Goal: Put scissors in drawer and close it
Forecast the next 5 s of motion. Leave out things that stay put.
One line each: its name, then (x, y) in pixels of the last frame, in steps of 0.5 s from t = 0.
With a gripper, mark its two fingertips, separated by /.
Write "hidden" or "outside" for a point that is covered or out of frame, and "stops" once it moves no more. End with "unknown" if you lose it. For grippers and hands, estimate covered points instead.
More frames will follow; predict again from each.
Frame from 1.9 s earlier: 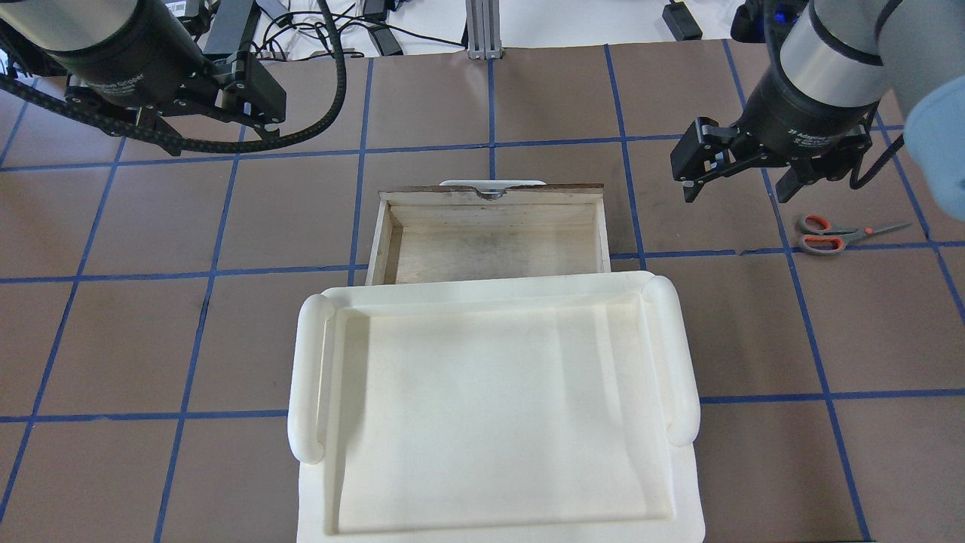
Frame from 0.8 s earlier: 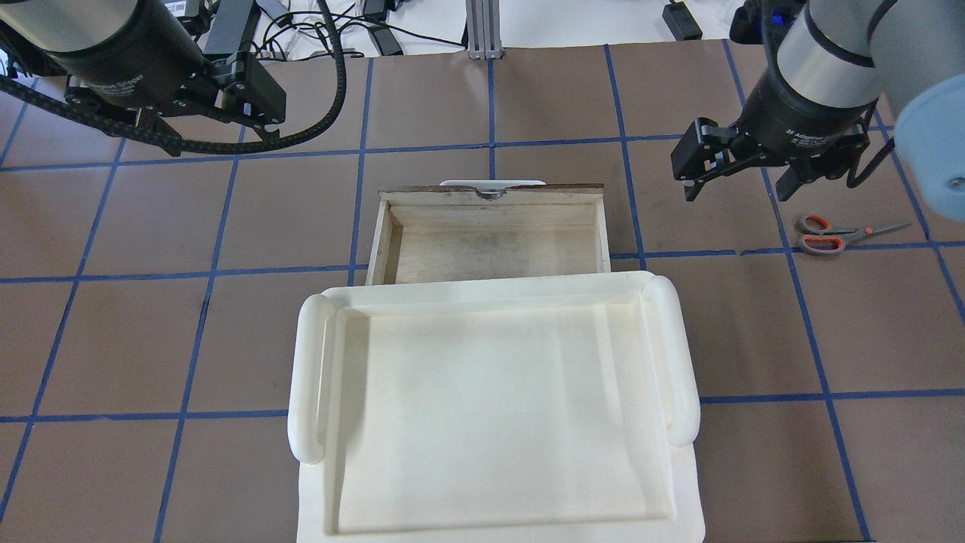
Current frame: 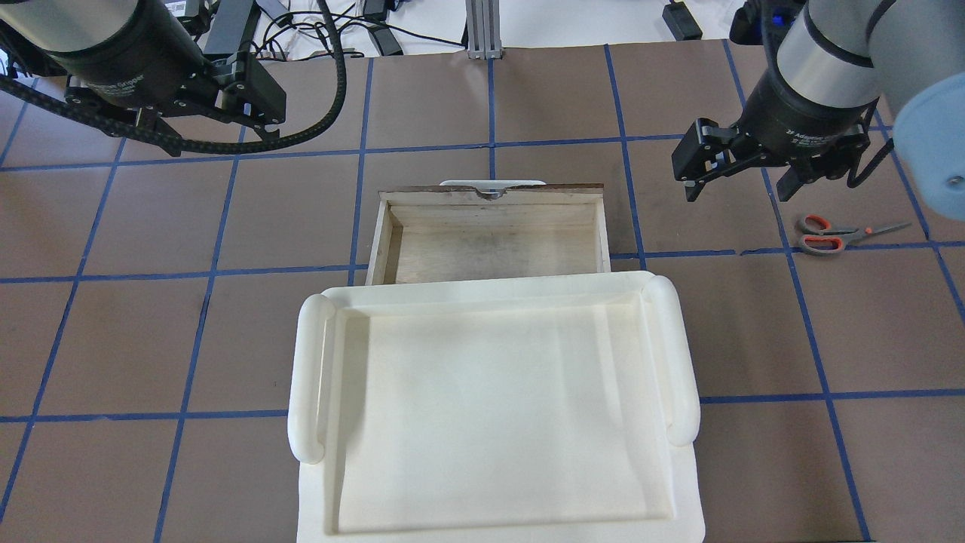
robot's right gripper: (692, 193)/(777, 193) (692, 193)/(777, 193) (701, 189)/(784, 187) (760, 182)/(832, 159) (823, 184)/(866, 142) (879, 179)/(907, 130) (880, 196)/(885, 145) (888, 210)/(871, 160) (885, 216)/(862, 169) (878, 232)/(854, 187) (876, 241)/(851, 199)

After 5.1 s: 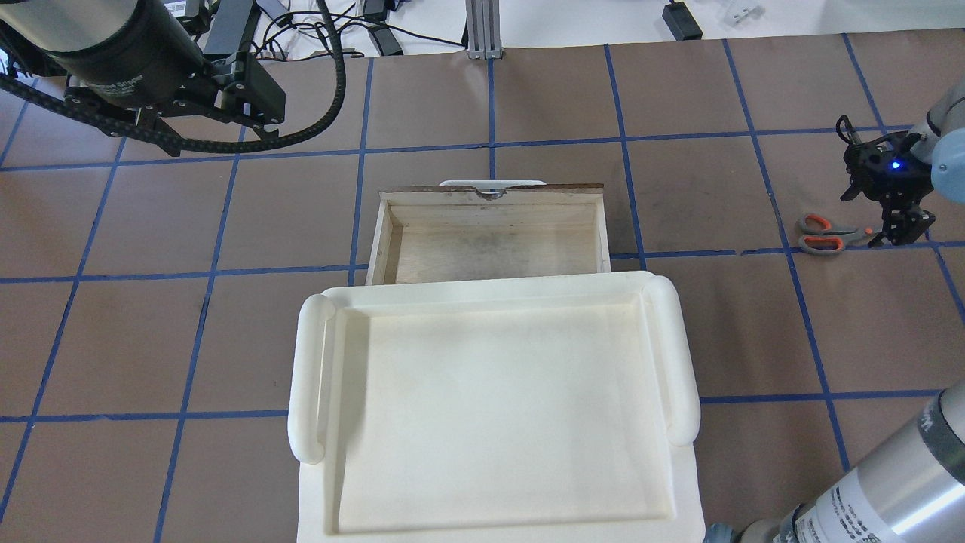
scissors with orange and grey handles: (847, 234) (847, 234) (847, 234) (849, 236) (856, 236) (857, 219) (846, 190) (778, 187) (686, 195) (593, 203) (532, 216)
robot's right gripper: (876, 242)/(851, 200) (876, 247)/(851, 206) (875, 251)/(850, 212) (868, 246)/(857, 228) (870, 241)/(861, 229) (876, 223)/(867, 210) (860, 186)/(851, 172) (786, 177)/(778, 161) (662, 188)/(658, 170) (591, 210)/(590, 193) (529, 232)/(527, 215)

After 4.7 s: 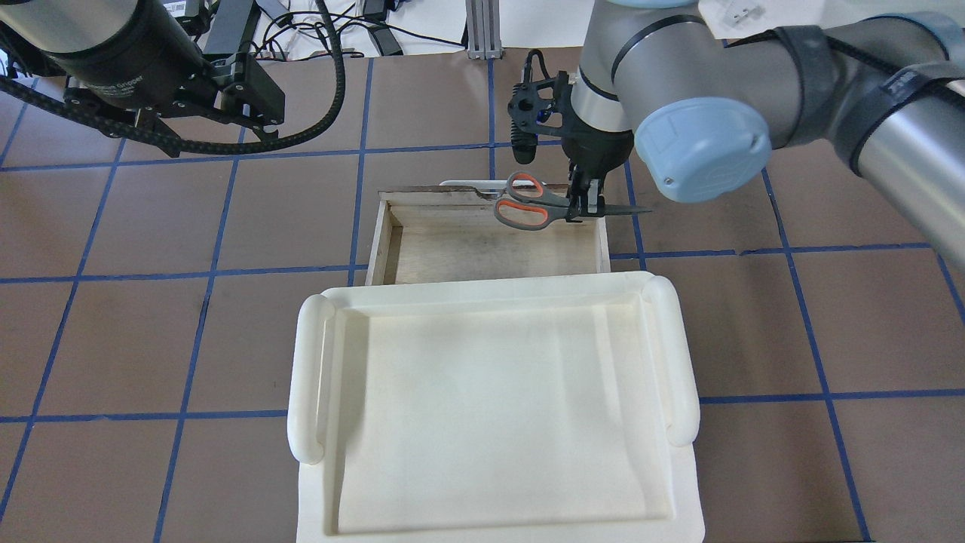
scissors with orange and grey handles: (564, 205) (517, 221) (487, 237) (488, 253) stops
robot's right gripper: (569, 221)/(568, 203) (512, 236)/(511, 219) (496, 245)/(495, 228) (495, 253)/(493, 230) (493, 242)/(509, 187) (529, 188)/(586, 154) (622, 160)/(695, 142) (641, 153)/(718, 140) (639, 154)/(716, 147) (643, 164)/(722, 158) (646, 166)/(726, 159)

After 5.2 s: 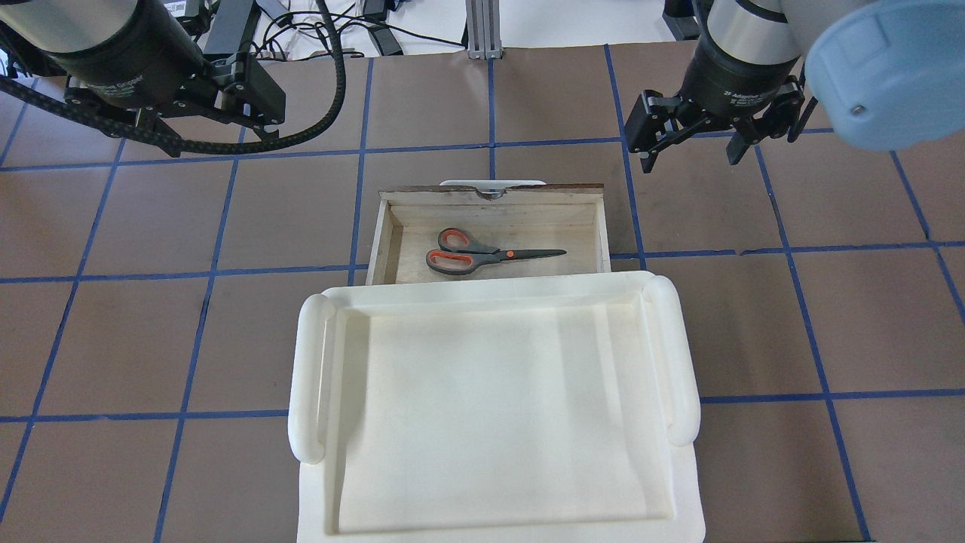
robot's left gripper: (183, 149)/(273, 141) (183, 149)/(272, 141) (183, 149)/(272, 141) (183, 149)/(272, 141) (183, 149)/(273, 141) (200, 144)/(286, 134) (277, 124)/(351, 107) (372, 126)/(436, 112) (428, 138)/(488, 129) (449, 148)/(505, 142) (456, 158)/(509, 150)

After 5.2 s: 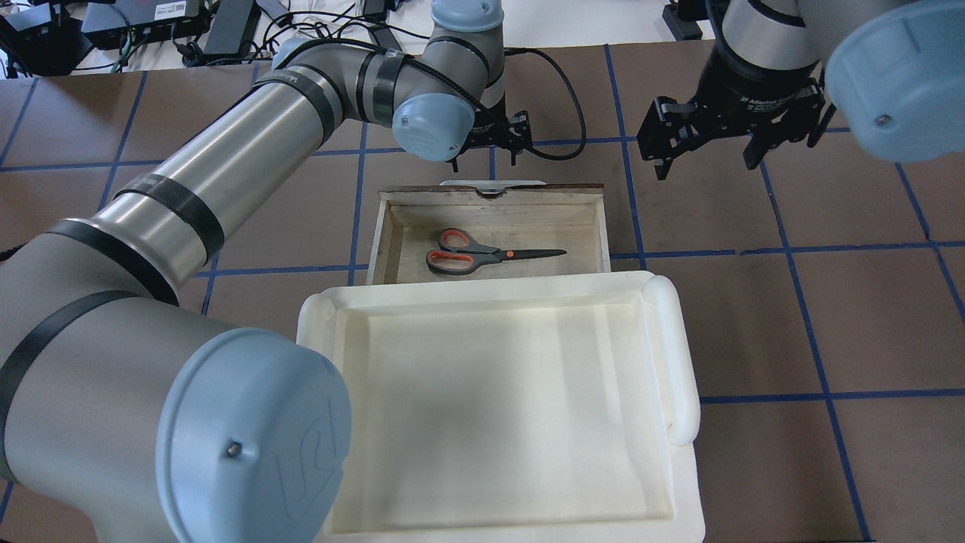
scissors with orange and grey handles: (488, 253) (488, 253) (488, 253) (488, 253) (483, 257) (482, 264) (481, 274) (480, 288) hidden hidden hidden
wooden drawer with white handle: (492, 238) (492, 238) (491, 238) (490, 240) (486, 243) (484, 248) (482, 257) (480, 275) (482, 307) hidden hidden
robot's left gripper: (458, 169)/(509, 162) (460, 187)/(510, 182) (462, 198)/(512, 193) (462, 204)/(513, 200) (463, 200)/(515, 195) (458, 200)/(512, 195) (452, 203)/(508, 198) (444, 221)/(502, 216) (428, 252)/(489, 249) (421, 290)/(483, 289) (422, 296)/(484, 295)

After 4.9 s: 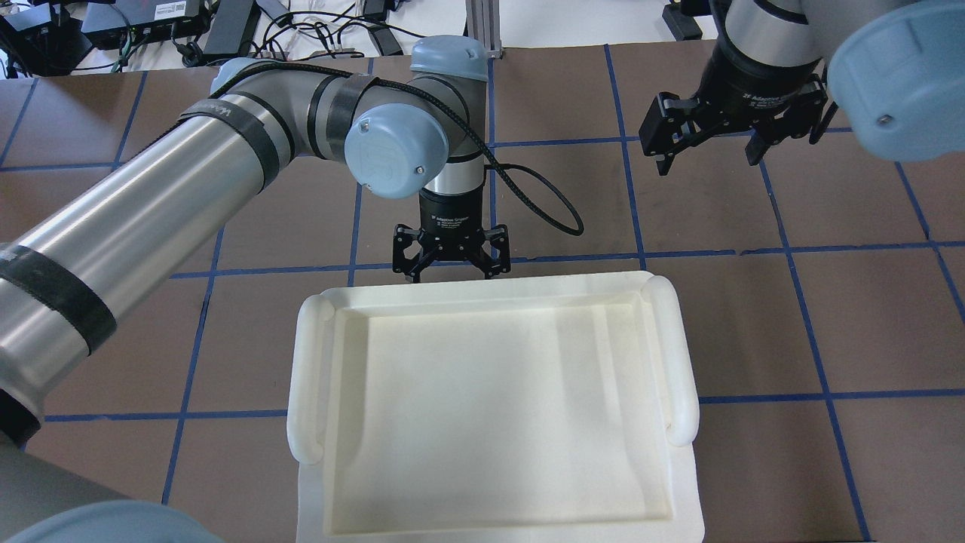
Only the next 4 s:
robot's left gripper: (422, 295)/(484, 295) (417, 282)/(479, 280) (392, 229)/(455, 226) (322, 177)/(393, 174) (292, 135)/(370, 136) (267, 150)/(343, 148) (243, 157)/(321, 154) (234, 161)/(314, 159) (231, 164)/(311, 162)

